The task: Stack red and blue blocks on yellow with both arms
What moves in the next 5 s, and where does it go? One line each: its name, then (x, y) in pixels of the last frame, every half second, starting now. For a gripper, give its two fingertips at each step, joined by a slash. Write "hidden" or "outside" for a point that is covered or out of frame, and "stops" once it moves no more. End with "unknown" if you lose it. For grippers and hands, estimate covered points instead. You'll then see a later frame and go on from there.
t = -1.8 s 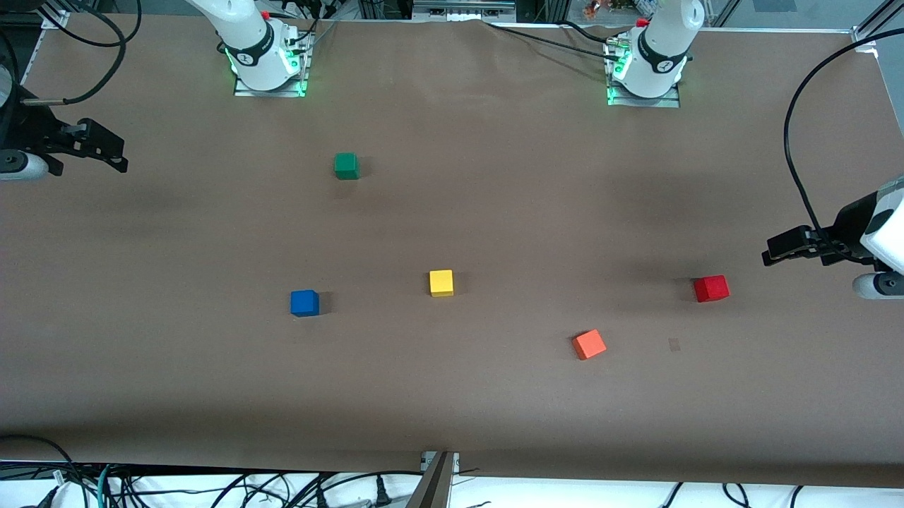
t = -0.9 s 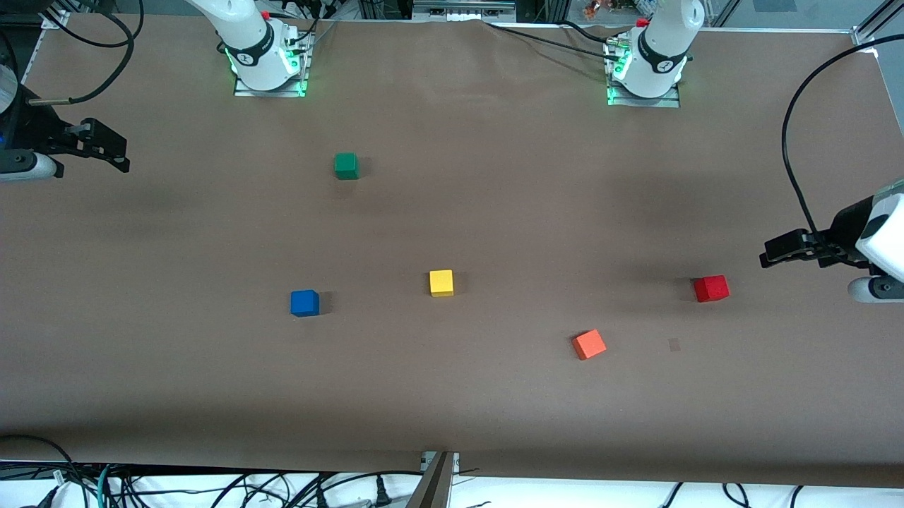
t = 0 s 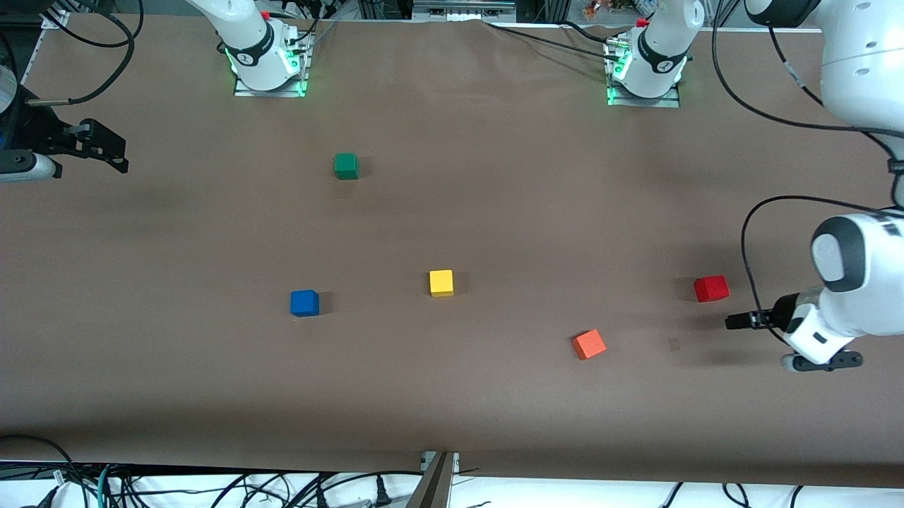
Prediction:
red block: (710, 288) (710, 288) (710, 288) (710, 288) (710, 288) (697, 287) (621, 282) (545, 277) (491, 273) (463, 272) (456, 274)
robot's left gripper: (728, 324)/(767, 320) (709, 307)/(745, 304) (706, 285)/(742, 283) (697, 283)/(734, 284) (697, 282)/(730, 283) (702, 285)/(724, 286) (665, 303)/(690, 305) (535, 275)/(561, 276) (477, 272)/(502, 274) (454, 274)/(479, 275) (448, 276)/(473, 276)

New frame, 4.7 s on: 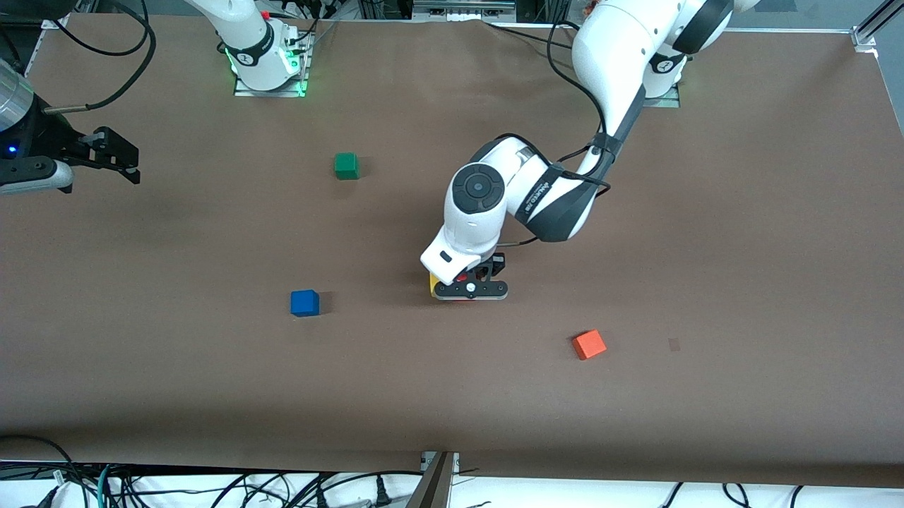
robot's left gripper: (451, 276)/(475, 276) (449, 277)/(473, 276) (453, 279)/(476, 279) (445, 272)/(468, 271) (432, 264)/(455, 261) (428, 268)/(451, 265) (428, 268)/(450, 265) (426, 269)/(452, 266) (424, 275)/(463, 269) (484, 294)/(526, 287) (634, 321)/(680, 312)
robot's right gripper: (72, 187)/(134, 179) (62, 192)/(124, 186) (56, 200)/(118, 195) (29, 200)/(82, 199) (46, 215)/(98, 214) (117, 224)/(163, 221) (142, 234)/(188, 229) (184, 253)/(228, 253) (219, 258)/(261, 258) (251, 285)/(290, 283) (278, 298)/(315, 295)

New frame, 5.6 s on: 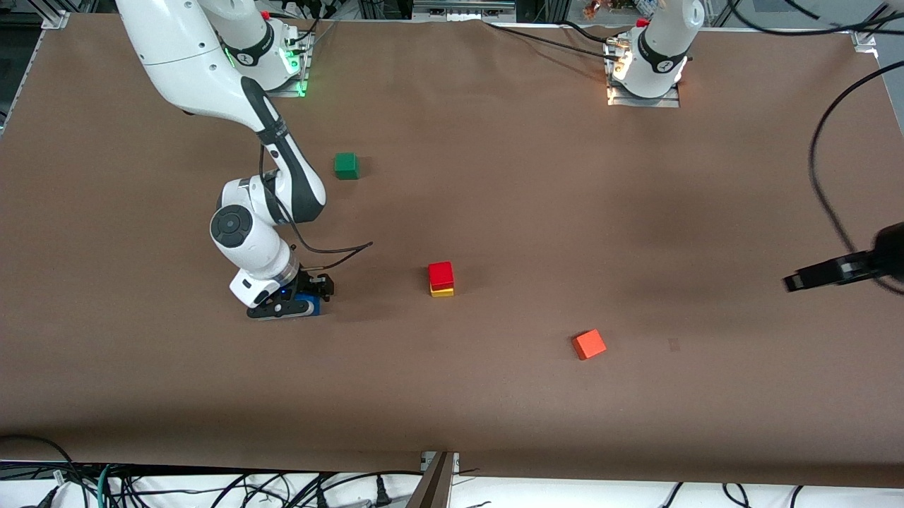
blue block: (304, 302) (306, 302) (351, 281) (393, 263) (428, 262) (438, 266) stops
robot's left gripper: (788, 283)/(836, 274) (798, 265)/(846, 255) (808, 268)/(854, 256) (808, 265)/(853, 253) (778, 223)/(827, 213) (761, 204)/(813, 196) (773, 207)/(825, 198) (787, 208)/(838, 198) (784, 212)/(835, 202) stops
robot's right gripper: (294, 302)/(325, 298) (298, 303)/(319, 301) (333, 294)/(355, 292) (386, 264)/(410, 261) (417, 255)/(441, 253) (427, 268)/(451, 265) (428, 269)/(451, 266) (423, 272)/(449, 269) (414, 273)/(456, 270) (339, 280)/(388, 285) (228, 260)/(278, 269)

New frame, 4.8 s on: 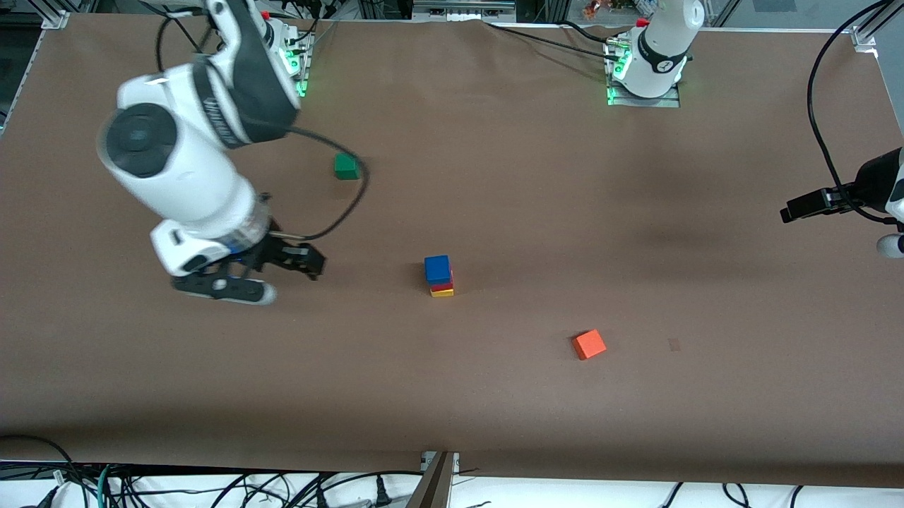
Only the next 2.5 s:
robot's right gripper: (262, 267)/(312, 275) (187, 241)/(237, 252) (126, 224)/(172, 233) (120, 204)/(165, 213) (115, 197)/(164, 204) (107, 206)/(160, 213)

